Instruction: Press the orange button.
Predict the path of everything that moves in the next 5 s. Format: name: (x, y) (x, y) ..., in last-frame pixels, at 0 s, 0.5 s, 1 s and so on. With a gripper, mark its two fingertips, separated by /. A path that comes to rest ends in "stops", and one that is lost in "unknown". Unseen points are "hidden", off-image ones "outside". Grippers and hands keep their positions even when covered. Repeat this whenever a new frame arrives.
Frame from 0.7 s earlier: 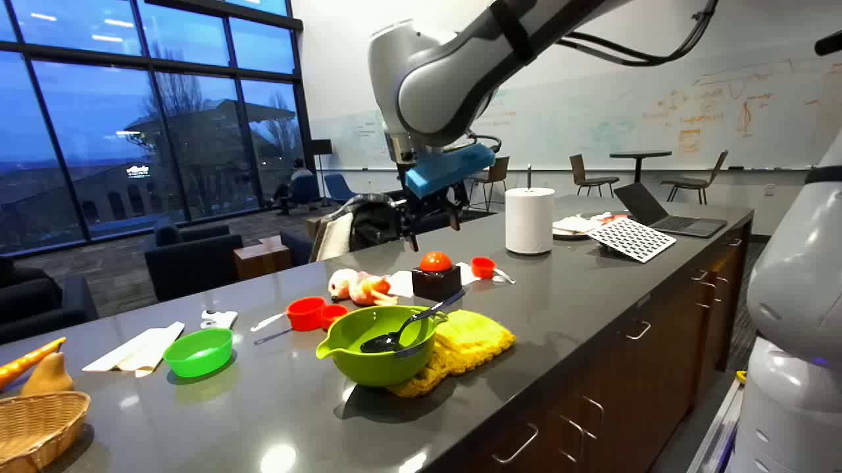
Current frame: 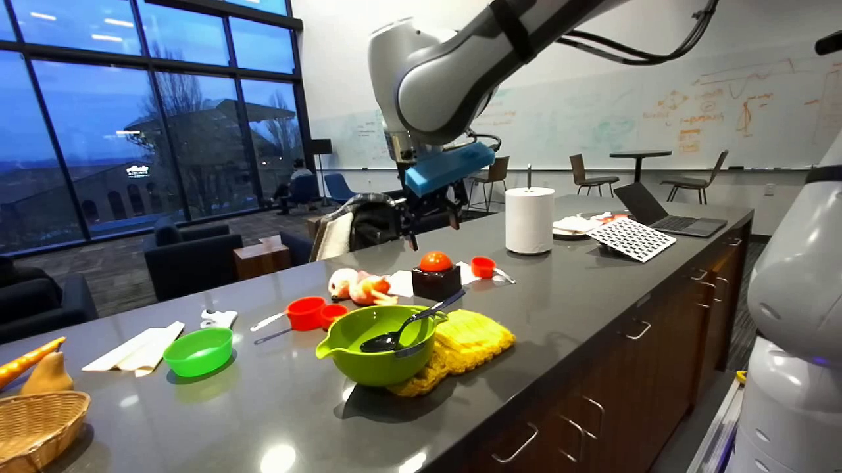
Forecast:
gripper: (453, 230)/(415, 248) (453, 230)/(416, 248) (460, 220)/(425, 237) (429, 218)/(398, 233) (426, 217)/(397, 231) (428, 217)/(399, 232) (437, 217)/(409, 231) (438, 224)/(411, 234) (443, 234)/(420, 245) (437, 243)/(428, 247) (433, 235)/(433, 235)

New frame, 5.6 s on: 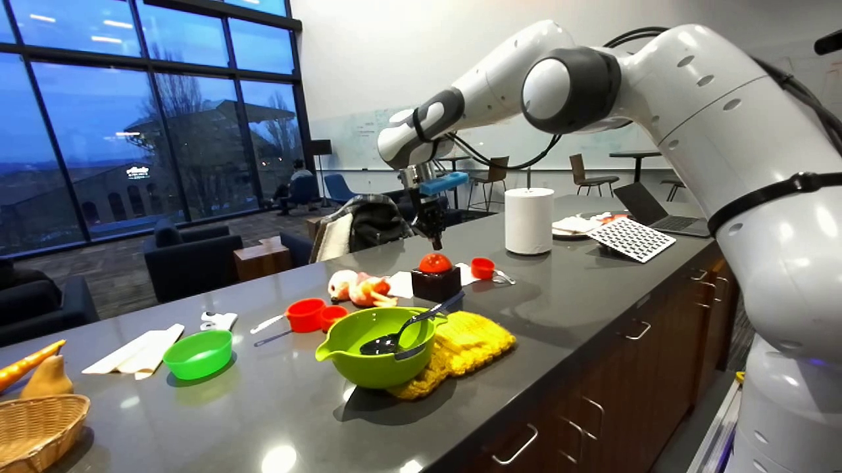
gripper: (439, 249)/(438, 249) (440, 253)/(440, 253) (440, 253)/(440, 253) (440, 253)/(440, 254) (440, 254)/(440, 254) (440, 254)/(440, 254) (436, 250)/(436, 250) (427, 234)/(427, 234) (427, 237)/(427, 237) (432, 236)/(420, 240) (430, 223)/(405, 231)

